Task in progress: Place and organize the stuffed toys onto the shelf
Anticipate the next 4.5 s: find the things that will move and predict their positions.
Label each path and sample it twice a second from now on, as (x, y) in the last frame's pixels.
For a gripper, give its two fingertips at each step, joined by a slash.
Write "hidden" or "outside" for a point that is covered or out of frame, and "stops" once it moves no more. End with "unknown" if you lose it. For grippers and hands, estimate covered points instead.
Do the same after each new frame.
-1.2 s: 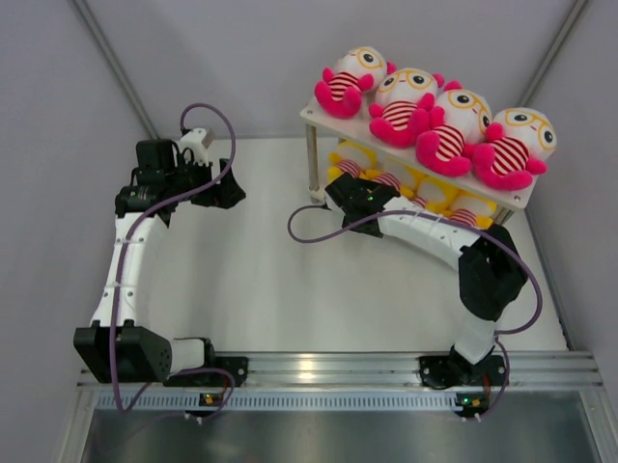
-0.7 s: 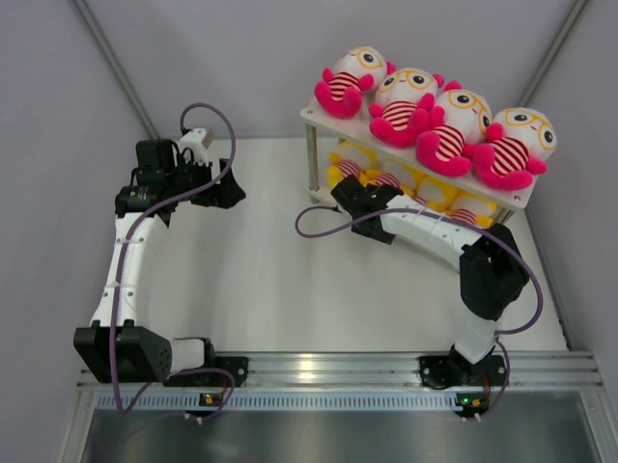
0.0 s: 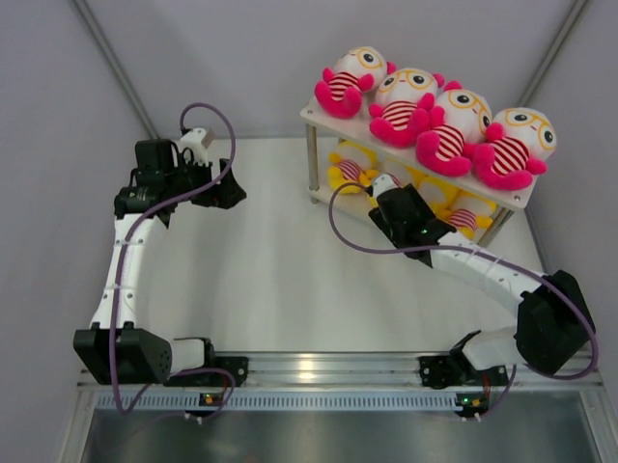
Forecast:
yellow striped plush toy: (429, 201) (429, 201) (423, 203) (411, 203) (414, 203) (418, 204) stops
robot's left gripper: (217, 189)/(245, 193) (218, 189)/(245, 194) (218, 189)/(245, 194) (219, 189)/(246, 194) (219, 189)/(246, 194) (220, 189)/(246, 194) (218, 193)/(245, 199) (205, 224)/(235, 234) (178, 242)/(214, 253) (176, 252)/(212, 258)
robot's right gripper: (399, 223)/(421, 208) (405, 216)/(422, 211) (411, 217)/(412, 217) (409, 210)/(410, 209) (411, 215)/(415, 214) (415, 215)/(438, 211) (401, 222)/(436, 212) (359, 265)/(385, 238) (382, 264)/(413, 249) (383, 259)/(415, 245)

